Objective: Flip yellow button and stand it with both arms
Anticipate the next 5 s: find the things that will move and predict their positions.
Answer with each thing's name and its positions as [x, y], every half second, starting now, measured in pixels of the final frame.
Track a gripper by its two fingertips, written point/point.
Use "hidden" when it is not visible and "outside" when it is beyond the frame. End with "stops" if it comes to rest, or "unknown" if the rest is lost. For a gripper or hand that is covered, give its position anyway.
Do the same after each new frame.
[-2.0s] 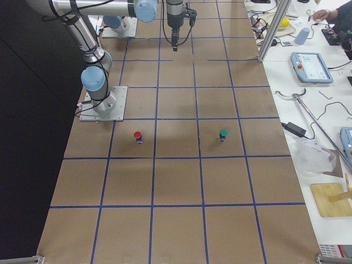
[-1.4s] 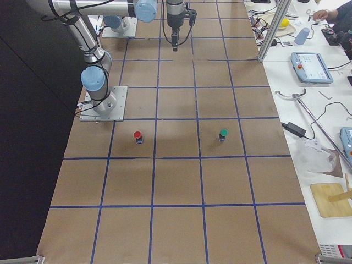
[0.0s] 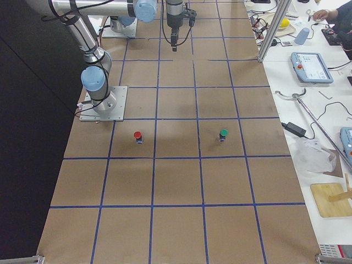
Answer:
robot's left gripper: outside/[181, 4] [184, 4]/[180, 9] [181, 5]/[178, 10] [181, 7]/[179, 9] [180, 9]/[179, 10] [178, 13]/[178, 11] [180, 16]/[180, 11] [179, 13]/[179, 6] stops
robot's right gripper: [176, 41]/[175, 51] [176, 41]/[175, 51] [176, 41]/[175, 51] [176, 41]/[174, 51] [176, 41]/[175, 52] [180, 34]/[174, 46] [190, 24]/[178, 33] [191, 21]/[176, 27] [188, 17]/[173, 21] [190, 11]/[175, 16] [194, 10]/[179, 14]

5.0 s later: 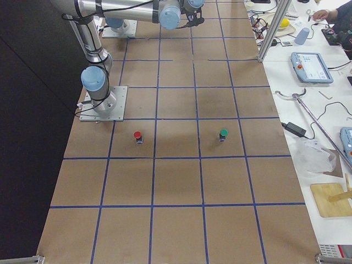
yellow push button: hidden hidden hidden hidden hidden hidden hidden [187, 39] [187, 59] [188, 80] [188, 97]
robot's left gripper: [181, 12]/[181, 5] [181, 11]/[182, 5] [181, 11]/[182, 4] [181, 11]/[181, 4] [181, 11]/[182, 4] [181, 14]/[181, 0] [177, 18]/[178, 5] [176, 18]/[178, 7] [177, 17]/[179, 14] outside/[183, 3] outside
robot's right gripper: [194, 10]/[179, 14] [194, 9]/[179, 13] [195, 9]/[180, 12] [193, 9]/[181, 12] [190, 10]/[184, 11] [192, 11]/[185, 12] [197, 20]/[190, 21] [190, 39]/[185, 43] [188, 59]/[186, 65] [190, 77]/[191, 82] [190, 94]/[193, 98]

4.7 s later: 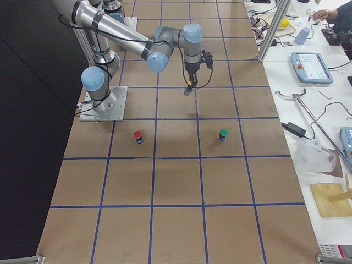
yellow push button: [188, 89] [188, 104] [185, 116] [181, 123] [179, 127] [177, 130] [176, 133] stops
robot's right gripper: [191, 85]/[193, 90] [188, 99]/[192, 103] [184, 109]/[189, 114] [178, 116]/[183, 120] [175, 122]/[181, 125] [175, 123]/[181, 126] [173, 126]/[179, 130] [171, 125]/[181, 132] [171, 121]/[182, 133] [169, 107]/[173, 122] [163, 93]/[158, 107]

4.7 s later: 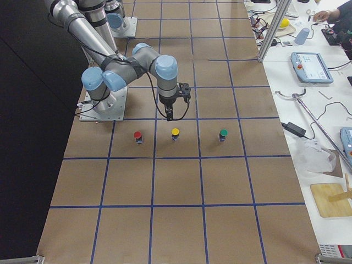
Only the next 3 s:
robot's right gripper: [165, 100]/[164, 115] [168, 85]/[161, 98] [179, 57]/[172, 67] [184, 41]/[179, 51] stops

